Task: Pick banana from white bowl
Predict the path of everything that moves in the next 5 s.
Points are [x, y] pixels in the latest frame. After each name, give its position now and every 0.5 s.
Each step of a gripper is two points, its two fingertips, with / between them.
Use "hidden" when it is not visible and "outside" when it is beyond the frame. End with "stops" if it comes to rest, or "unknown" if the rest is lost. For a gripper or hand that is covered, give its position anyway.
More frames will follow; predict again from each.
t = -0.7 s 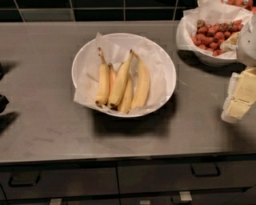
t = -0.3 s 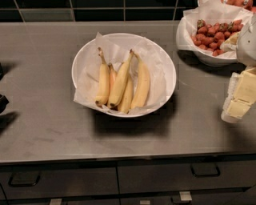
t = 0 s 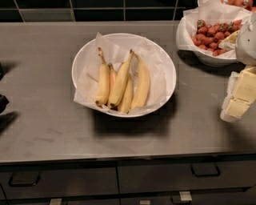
robot gripper: [228, 119]/[220, 46] [208, 114]/[184, 39] [196, 108]/[169, 35] [187, 102]/[162, 33] [178, 96]/[156, 30] [168, 91]/[145, 30] [163, 87]/[142, 35] [155, 83]/[135, 40] [150, 82]/[122, 37] [145, 83]/[111, 36] [141, 83]/[104, 36]

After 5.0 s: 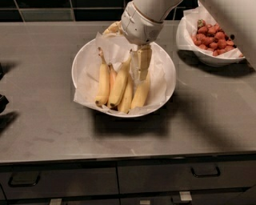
yellow banana: [121, 80] [121, 80] [121, 80] [121, 81] [120, 81] [120, 82] [116, 82] [112, 82] [117, 80] [124, 73] [131, 60]
small yellow banana: [127, 91] [127, 91] [127, 91] [127, 91] [126, 91] [126, 90] [124, 89] [121, 89] stops
curved yellow banana: [142, 83] [142, 83] [142, 84] [142, 85] [141, 86] [139, 85] [137, 84] [135, 83] stops
white paper liner: [121, 76] [121, 76] [121, 76] [120, 76] [120, 76] [117, 76] [114, 75] [112, 75] stops
robot gripper: [141, 83]/[104, 36] [138, 85]/[104, 41] [138, 88]/[106, 46] [140, 92]/[110, 51] [141, 95]/[113, 57] [138, 94]/[116, 66] [132, 85]/[118, 67] [129, 76]/[120, 65] [136, 72]/[128, 60] [144, 64]/[138, 50] [153, 55]/[147, 38]

